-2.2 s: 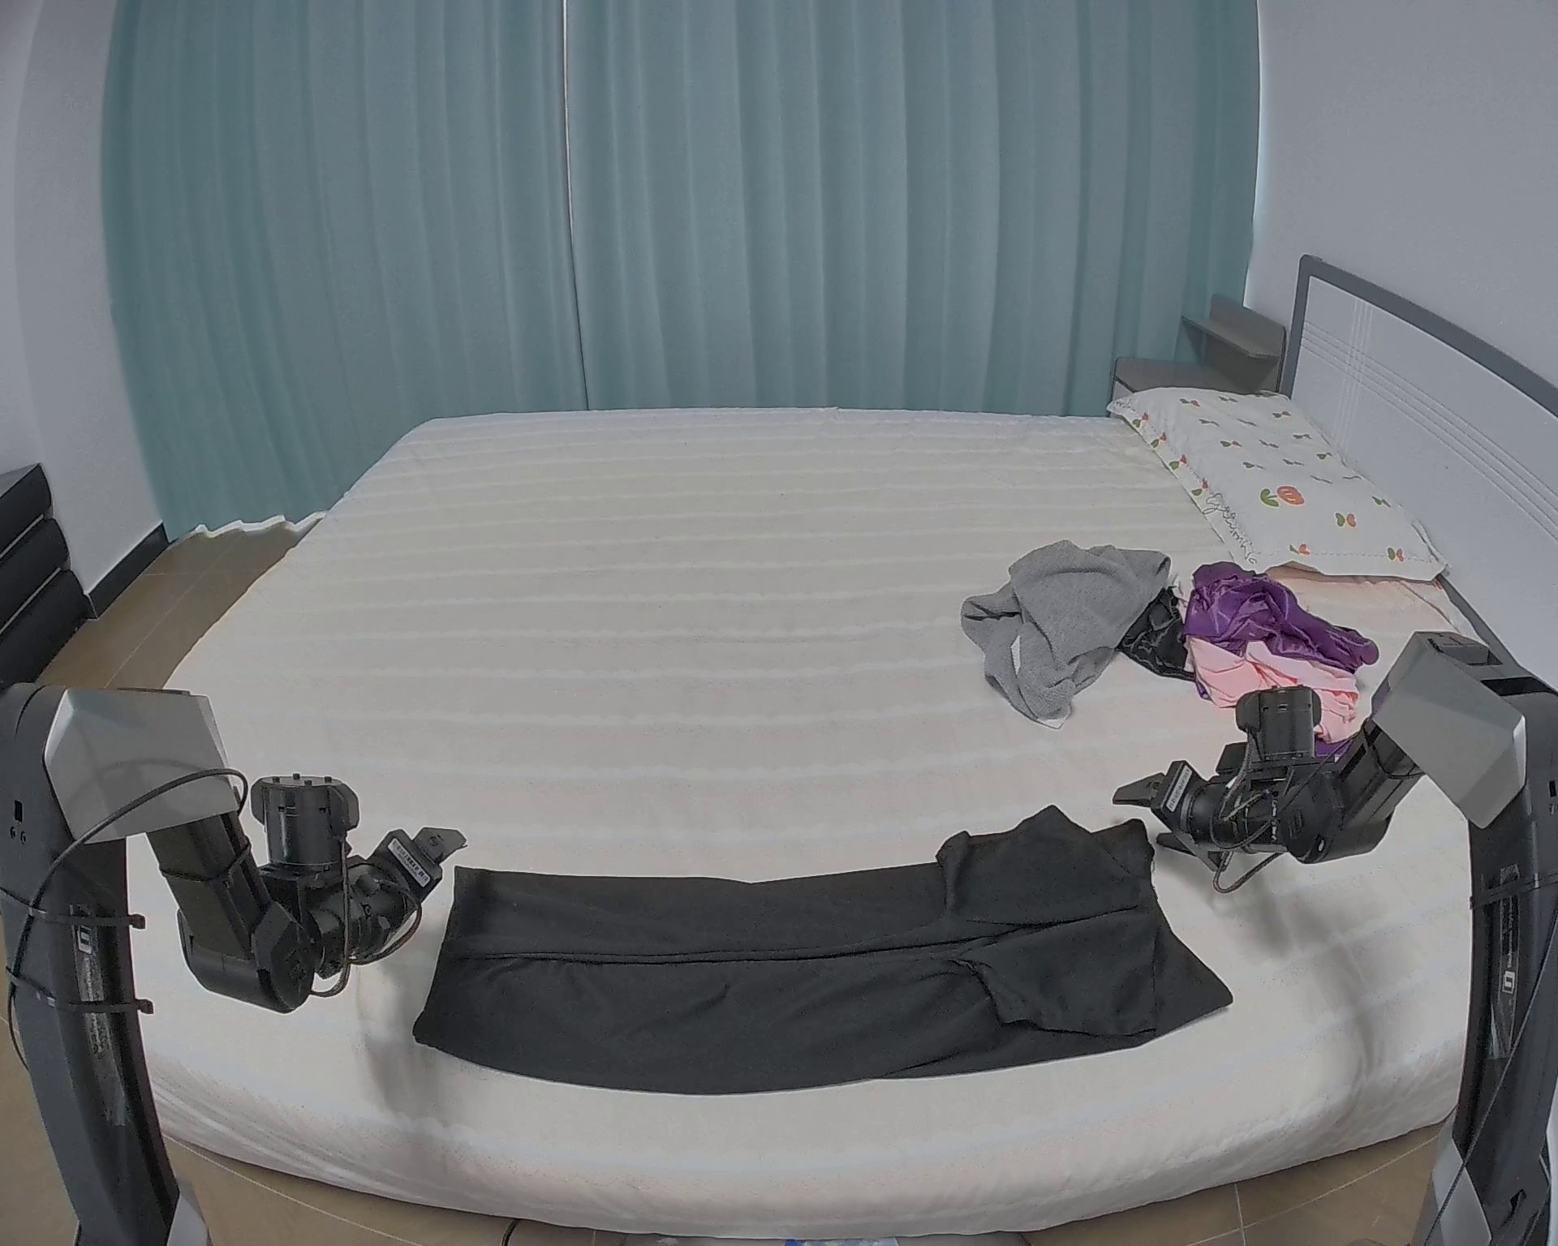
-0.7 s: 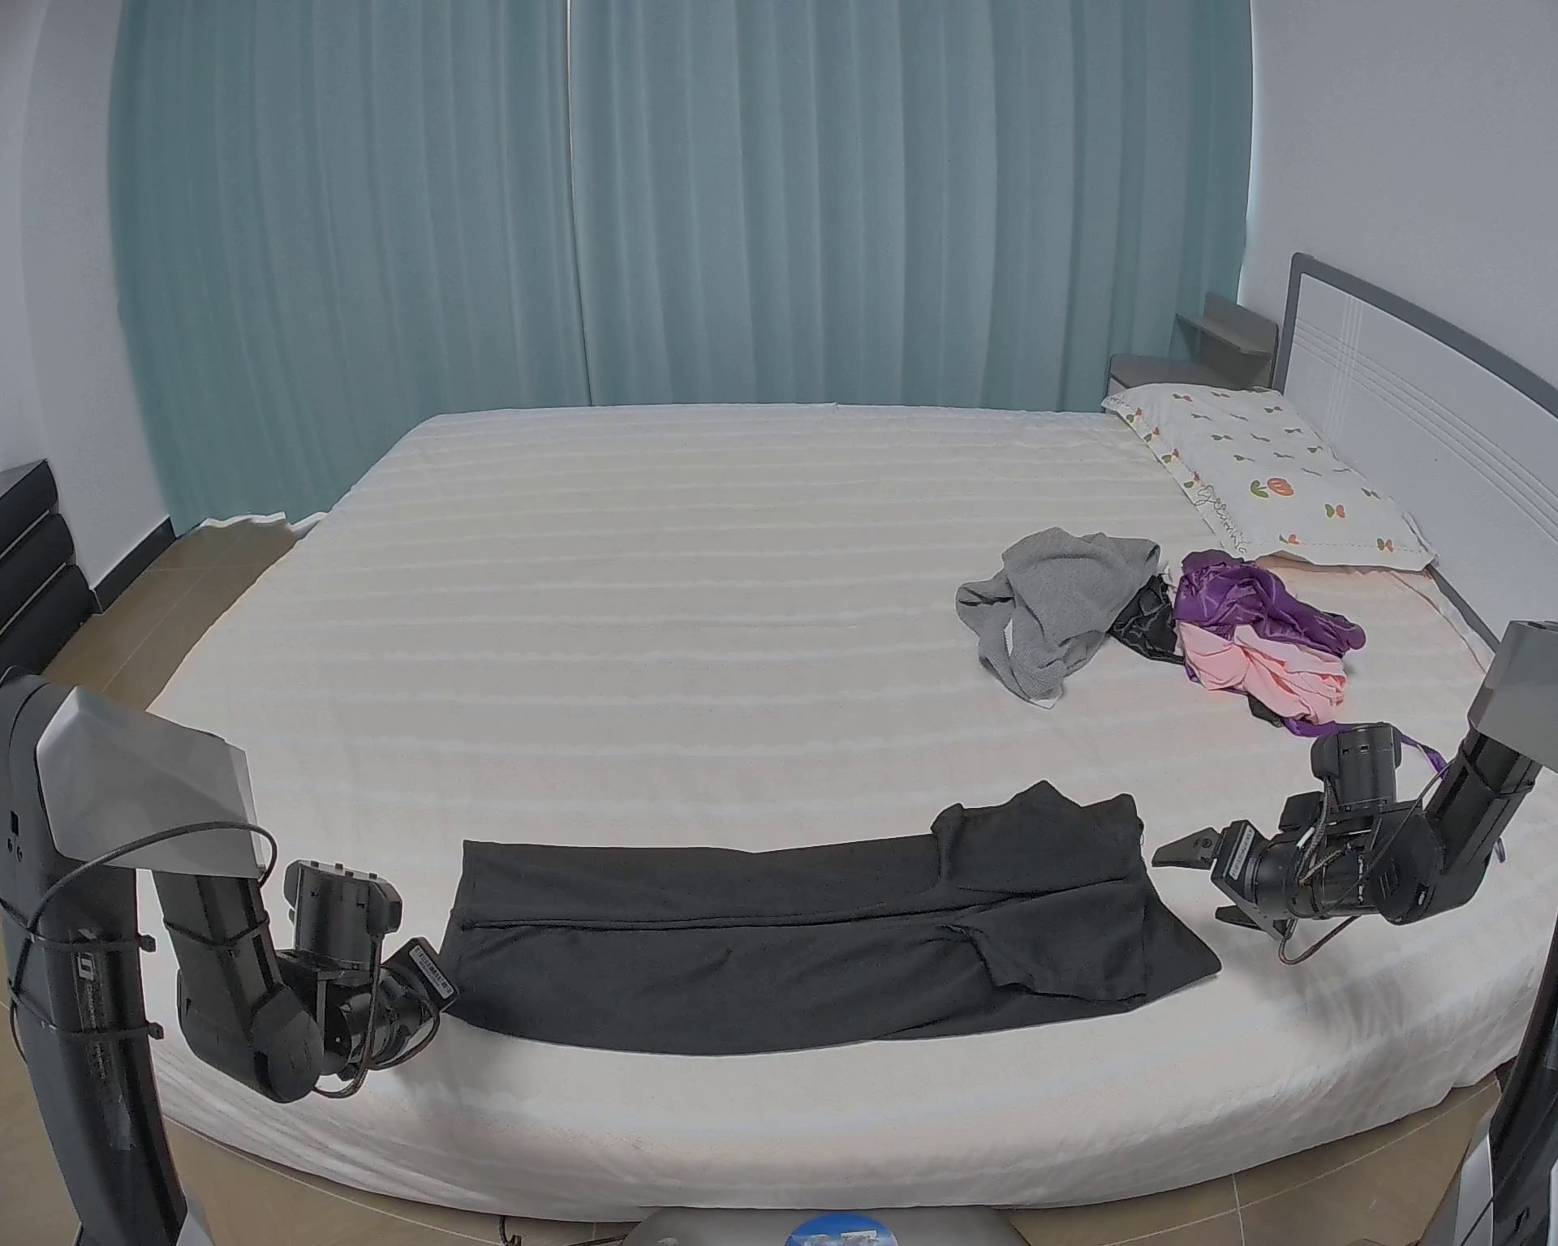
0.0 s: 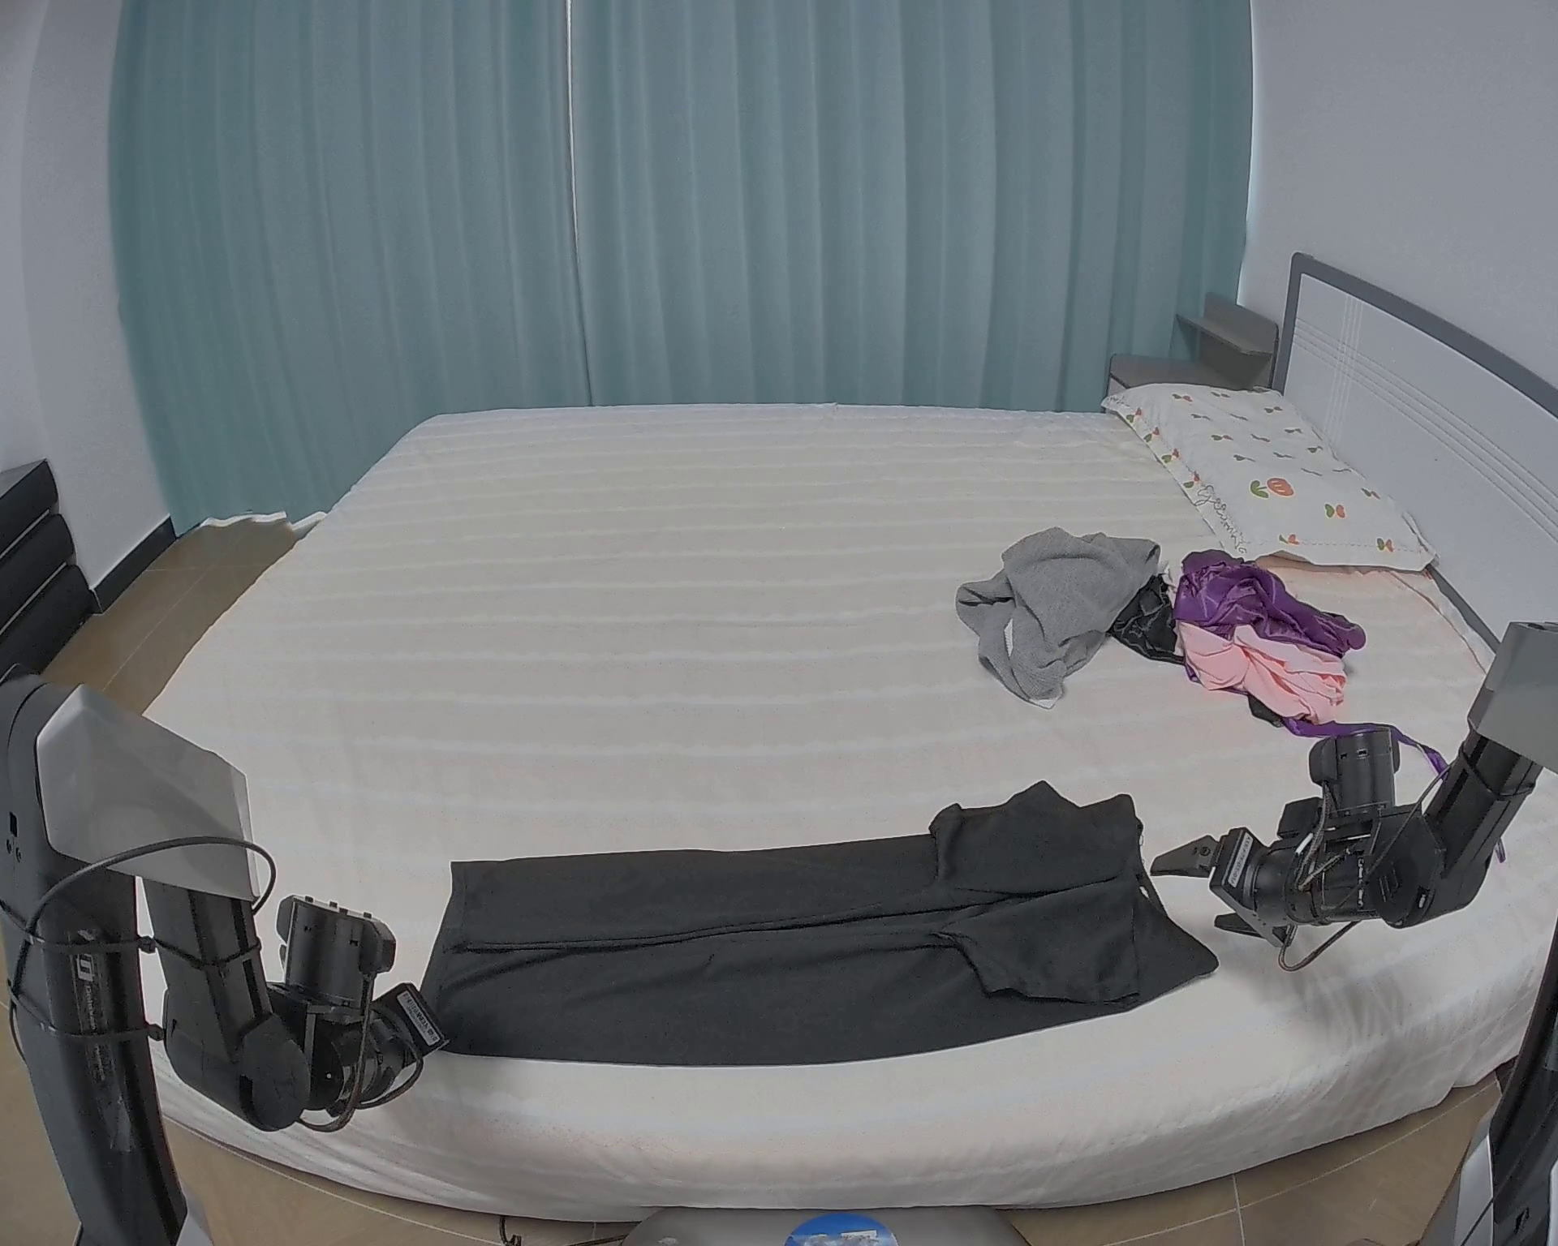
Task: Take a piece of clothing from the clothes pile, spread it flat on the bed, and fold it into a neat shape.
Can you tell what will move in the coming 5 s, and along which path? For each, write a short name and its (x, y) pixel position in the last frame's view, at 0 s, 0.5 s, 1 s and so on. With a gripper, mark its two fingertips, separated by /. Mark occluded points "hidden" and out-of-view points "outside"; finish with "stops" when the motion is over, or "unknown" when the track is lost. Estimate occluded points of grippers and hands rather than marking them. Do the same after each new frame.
robot's left gripper: (396, 1040)/(422, 1024) (380, 989)/(457, 929) (439, 964)/(521, 915) (464, 957)/(469, 954) (449, 958)/(454, 956) (450, 956)/(455, 953) (451, 954)/(455, 952) (455, 947)/(458, 944) (446, 948)/(470, 930) (406, 935)/(473, 869) (449, 934)/(455, 929)
robot's right gripper: (1156, 869)/(1218, 921) (1154, 863)/(1217, 914) (1146, 863)/(1210, 913) (1144, 870)/(1209, 918) (1127, 887)/(1193, 928) (1104, 866)/(1169, 905) (1103, 888)/(1150, 909) (1148, 899)/(1151, 901) (1143, 897)/(1166, 908) (1123, 832)/(1183, 882) (1113, 827)/(1172, 878)

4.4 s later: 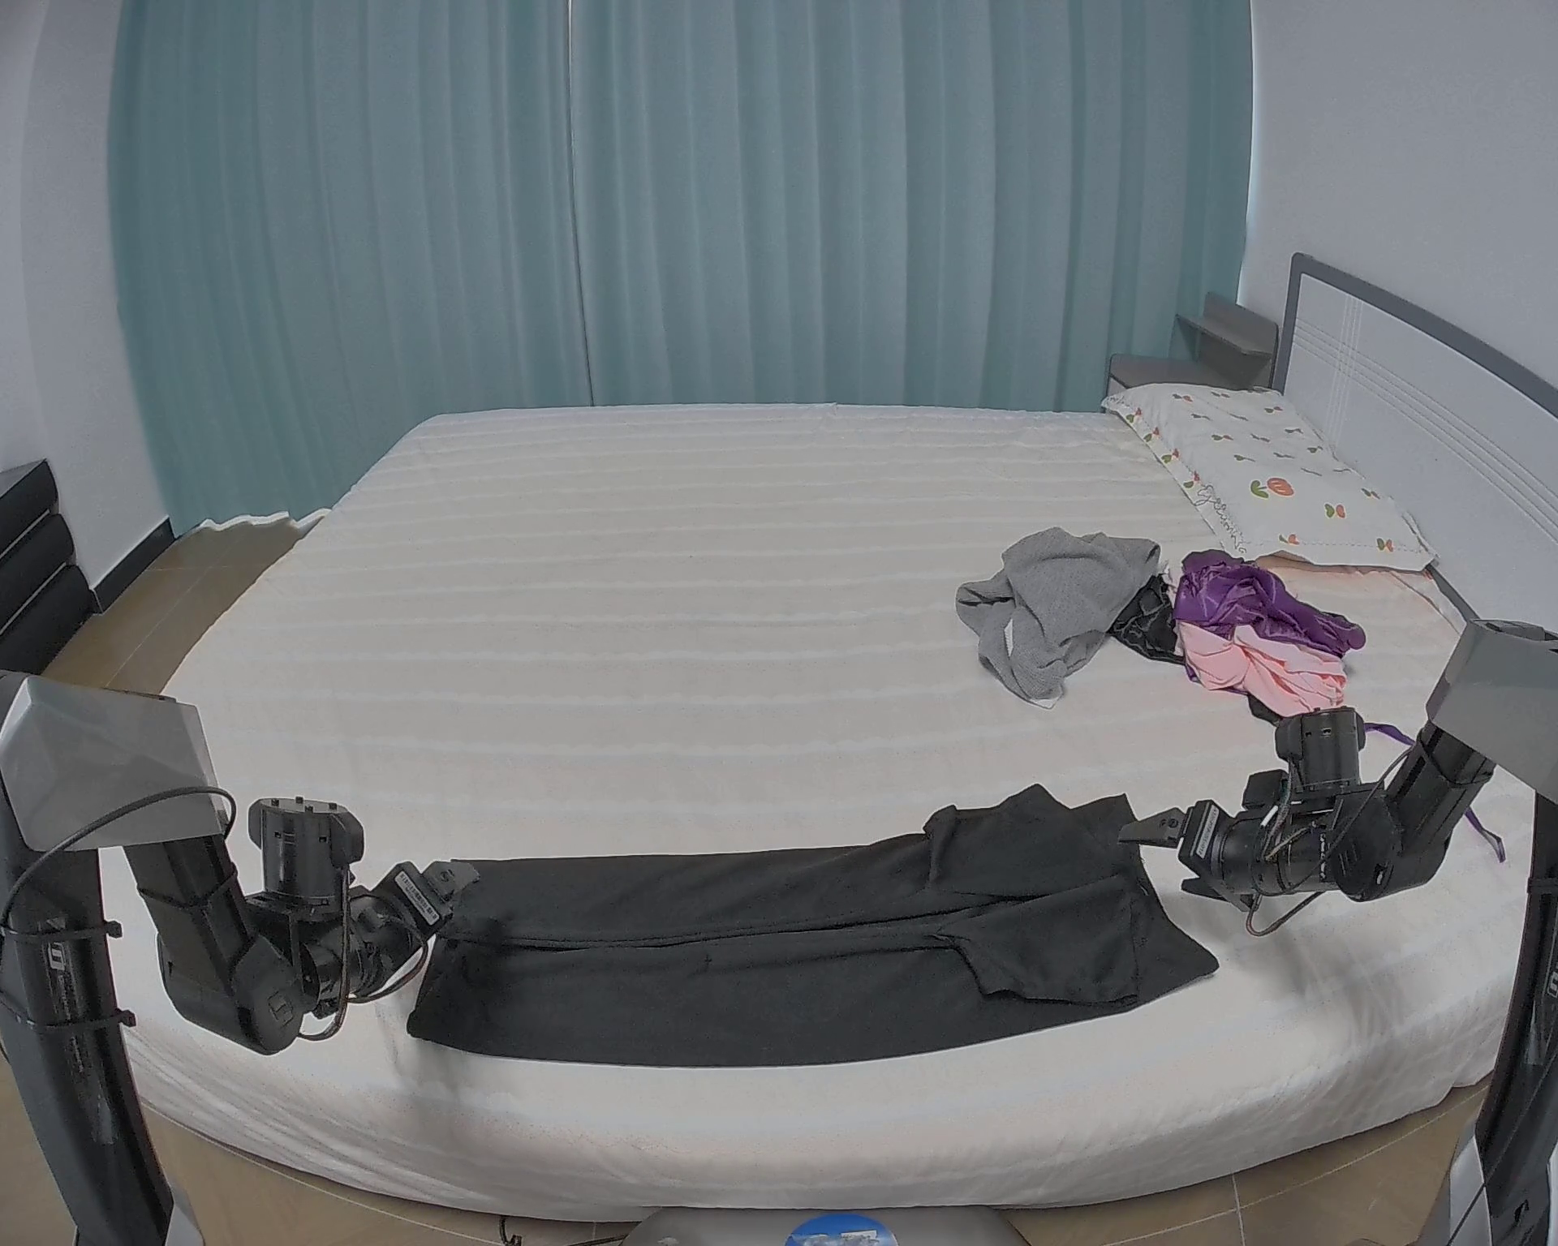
robot's left gripper: (404, 944)/(472, 878) (444, 933)/(465, 914) (444, 947)/(450, 941) (414, 932)/(482, 869) (437, 871)/(506, 813) (464, 850)/(468, 847) (459, 844)/(462, 841) (457, 837)/(461, 834) (438, 854)/(479, 813) (417, 861)/(472, 789) (414, 861)/(468, 789)
robot's right gripper: (1124, 839)/(1185, 886) (1117, 825)/(1176, 876) (1111, 828)/(1170, 881) (1109, 816)/(1167, 872) (1103, 804)/(1156, 865) (1110, 781)/(1167, 841) (1089, 780)/(1140, 830) (1128, 794)/(1131, 798) (1111, 765)/(1155, 815) (1070, 785)/(1133, 823) (1040, 799)/(1105, 826)

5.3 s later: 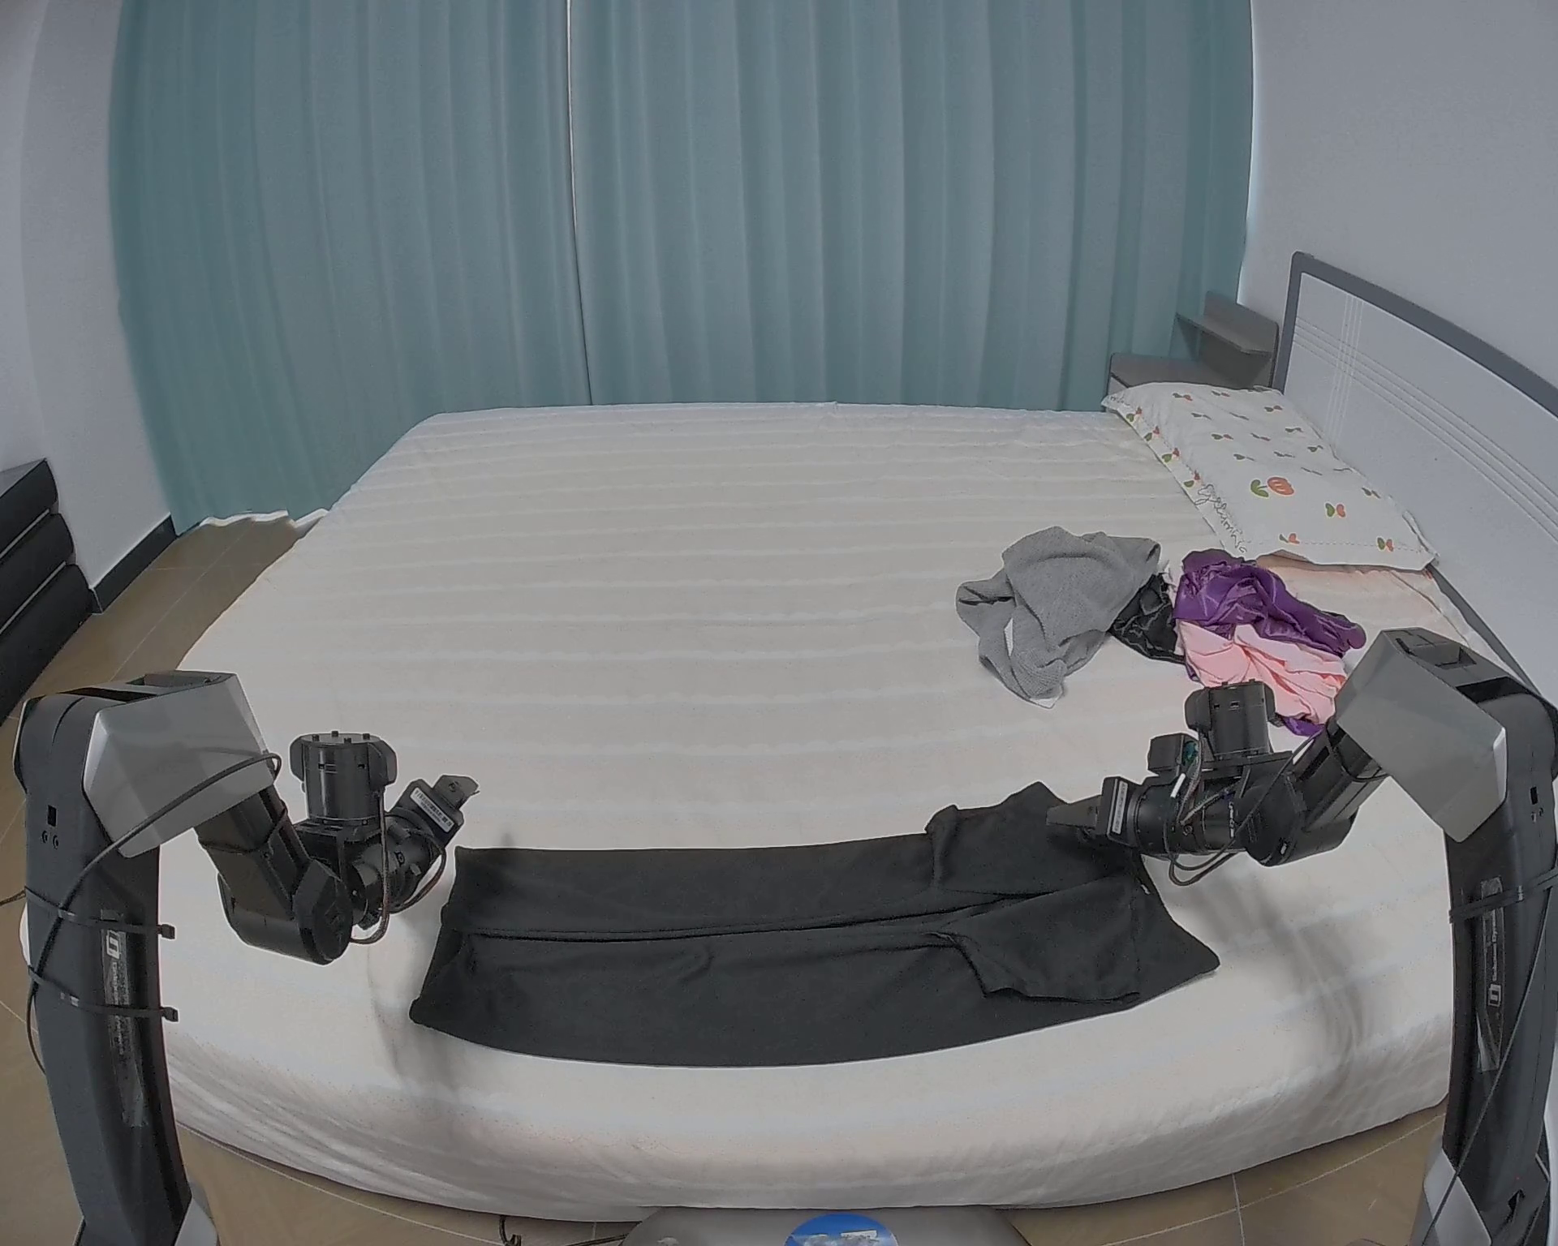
robot's left gripper: (416, 861)/(470, 789) (415, 861)/(470, 788) (415, 863)/(469, 791) (414, 863)/(469, 791) (418, 876)/(476, 804) (418, 912)/(491, 859) (429, 923)/(514, 894) (448, 932)/(534, 909) (479, 921)/(487, 919) (474, 914)/(482, 911) (480, 879)/(487, 876)
robot's right gripper: (1052, 818)/(1090, 831) (1097, 831)/(1101, 833) (1121, 836)/(1124, 837) (1125, 873)/(1129, 874) (1094, 844)/(1159, 882) (1115, 806)/(1160, 876) (1123, 842)/(1162, 913) (1123, 849)/(1163, 920) (1123, 848)/(1162, 920) (1140, 824)/(1172, 902) (1157, 806)/(1184, 885)

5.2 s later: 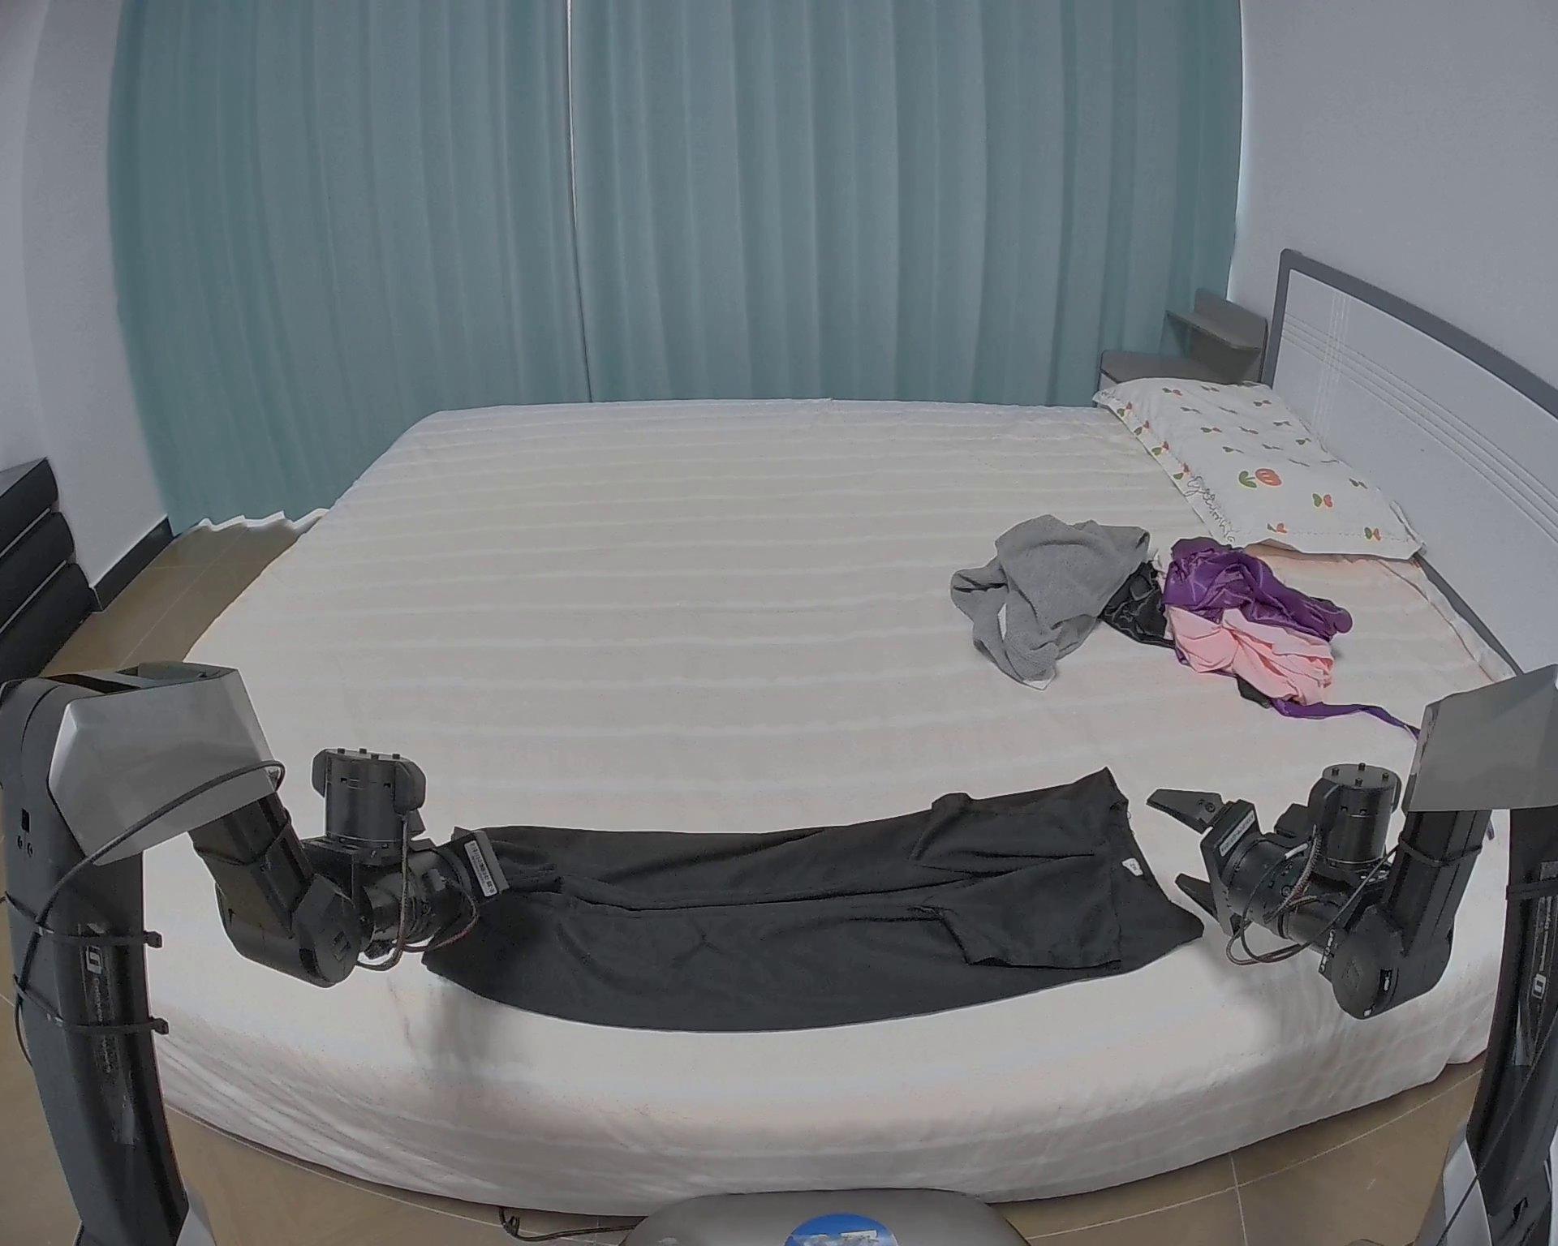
black garment: (808, 913) (755, 917) (708, 913) (664, 906) (649, 911) (634, 916) (637, 919) (684, 922) (791, 925) (898, 930) (912, 933)
robot's left gripper: (486, 873)/(493, 870) (518, 850)/(526, 847) (593, 826)/(602, 823) (680, 791)/(690, 788) (711, 808)/(744, 797) (646, 815)/(752, 764) (552, 887)/(624, 795) (493, 892)/(536, 791) (488, 913)/(532, 814) stops
robot's right gripper: (1158, 800)/(1184, 879) (1158, 801)/(1184, 879) (1154, 805)/(1181, 883) (1151, 809)/(1179, 886) (1150, 811)/(1177, 888) (1146, 818)/(1176, 893) (1060, 877)/(1127, 932) (938, 859)/(1035, 892) (881, 858)/(986, 878) (921, 862)/(1028, 866) (997, 901)/(1103, 899)

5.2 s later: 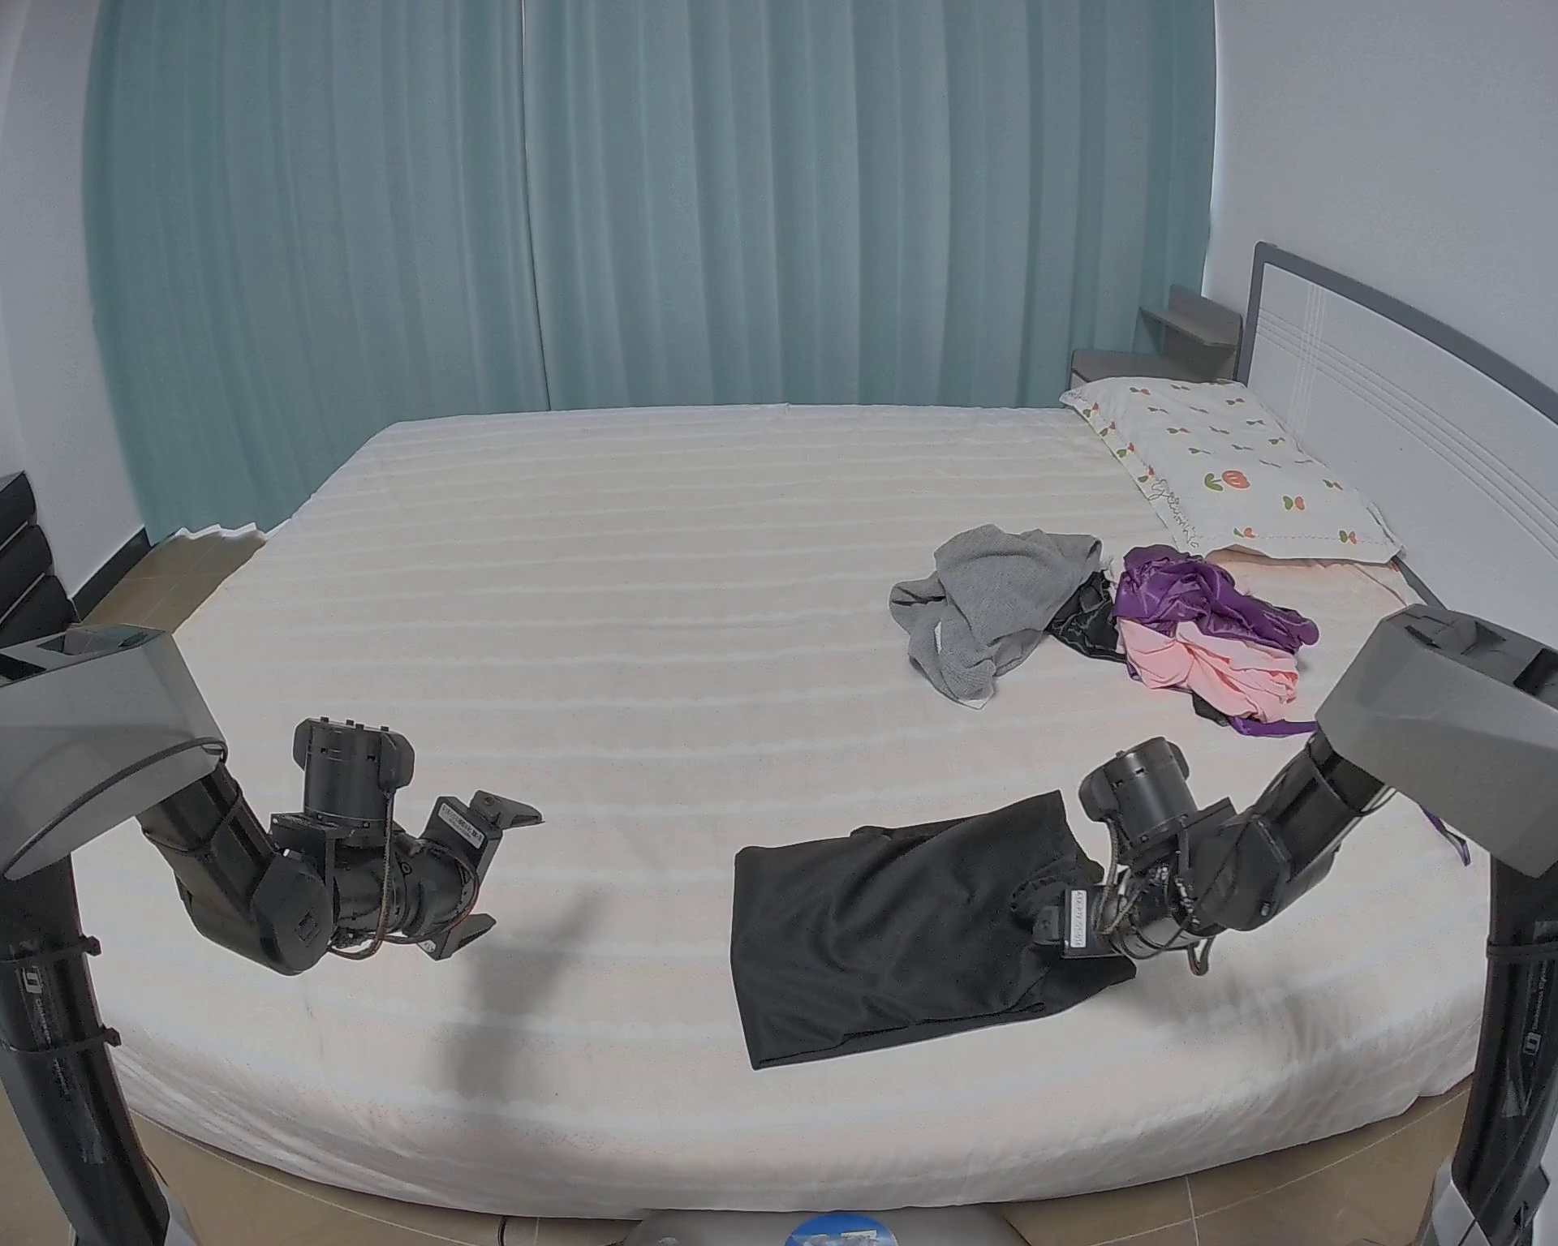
black garment: (918, 934) (918, 934) (918, 934) (932, 932) (940, 932) (941, 942) (943, 952) stops
robot's left gripper: (490, 918)/(534, 820) (490, 919)/(535, 821) (489, 921)/(536, 824) (491, 922)/(538, 826) (491, 923)/(537, 827) (489, 921)/(536, 825) (488, 926)/(537, 831) (489, 927)/(538, 832) (530, 911)/(590, 824) (668, 880)/(753, 816) (721, 890)/(812, 839)
robot's right gripper: (1043, 934)/(1148, 929) (1103, 918)/(1202, 926) (1059, 895)/(1140, 918) (1147, 943)/(1152, 944) (1115, 920)/(1182, 944) (1082, 807)/(1151, 862) (1055, 797)/(1120, 850) (1083, 827)/(1087, 830) (1110, 808)/(1113, 811) (1106, 812)/(1109, 815) (1098, 815)/(1102, 818)

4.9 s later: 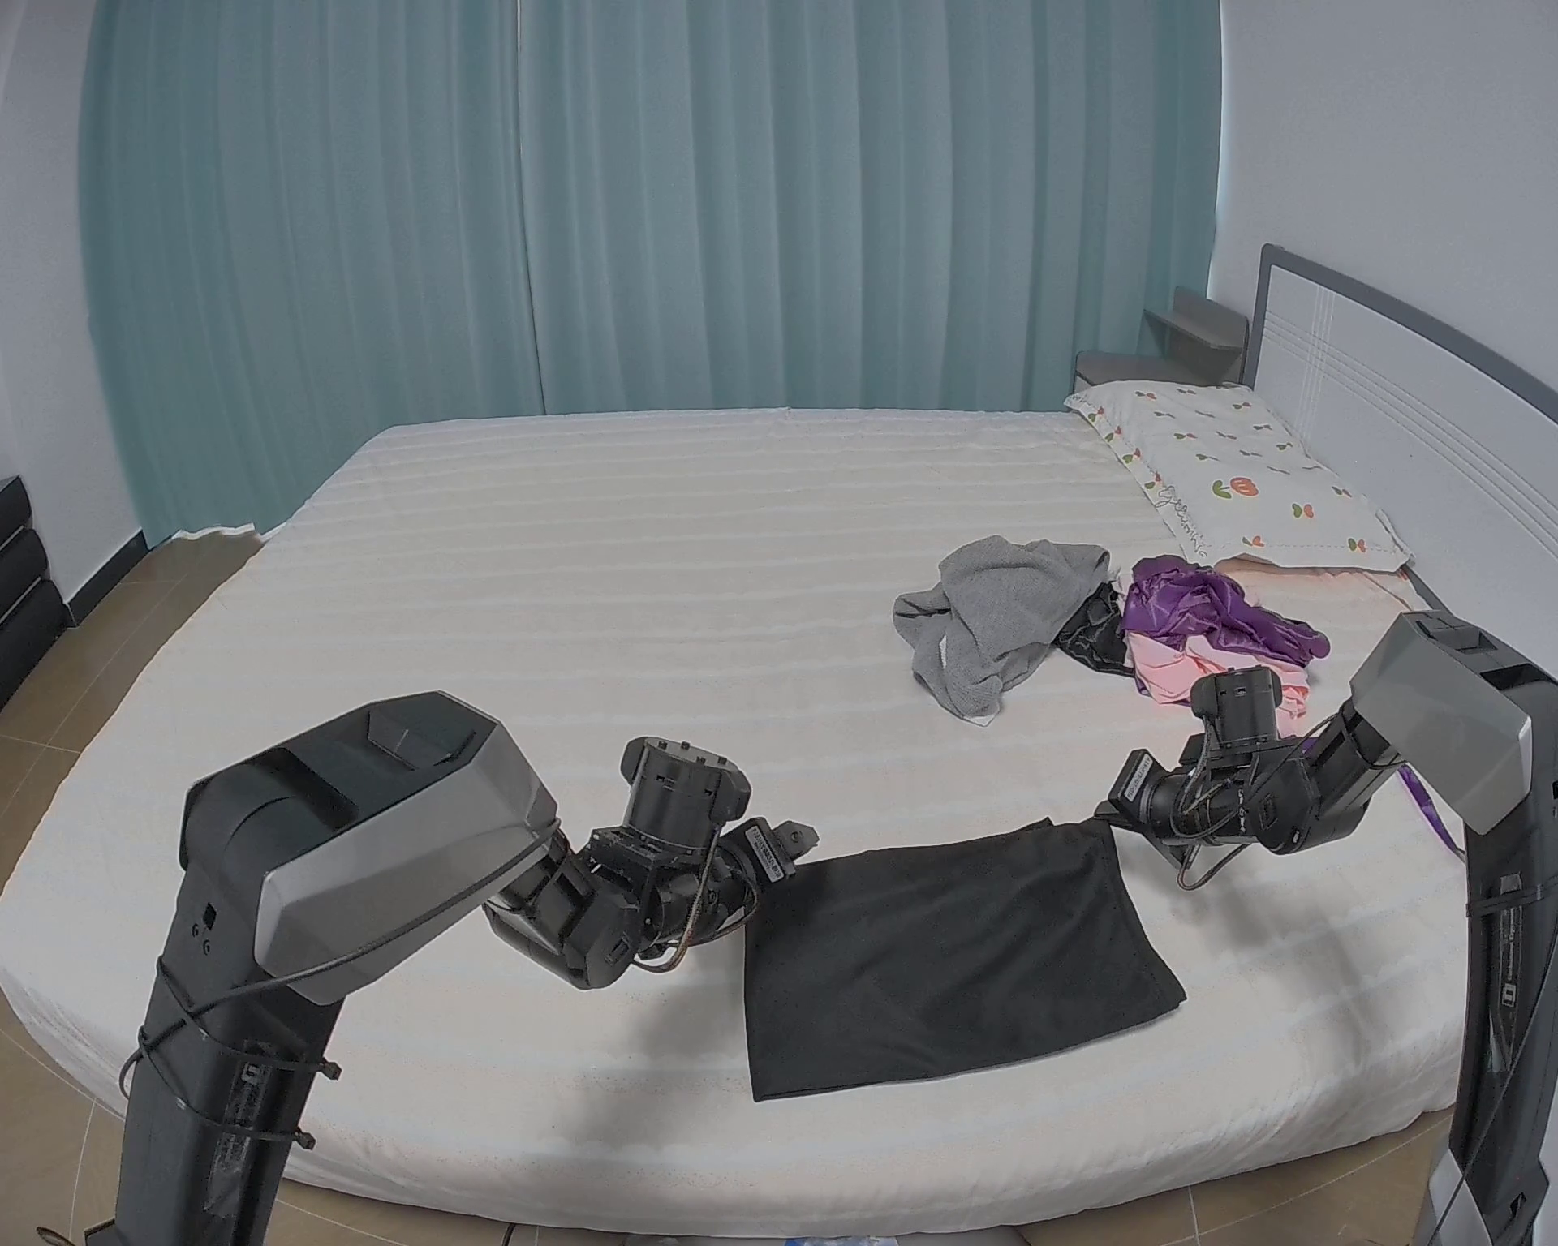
black garment: (949, 959) (947, 956) (942, 949) (942, 954) (942, 954) (942, 954) (944, 956) (944, 956) (944, 952) (944, 940) (909, 937)
robot's left gripper: (717, 891)/(808, 840) (752, 870)/(762, 864) (741, 861)/(746, 858) (705, 884)/(787, 834) (664, 918)/(748, 855) (629, 946)/(704, 867) (624, 949)/(700, 869) (624, 949)/(701, 870) (624, 954)/(700, 875) (630, 949)/(702, 864) (629, 948)/(701, 862)
robot's right gripper: (1099, 814)/(1102, 818) (1098, 808)/(1102, 811) (1096, 802)/(1099, 806) (1064, 784)/(1112, 831) (1082, 861)/(1140, 919) (1107, 943)/(1163, 990) (1162, 983)/(1165, 986) (1155, 975)/(1188, 994) (1141, 903)/(1194, 964) stops

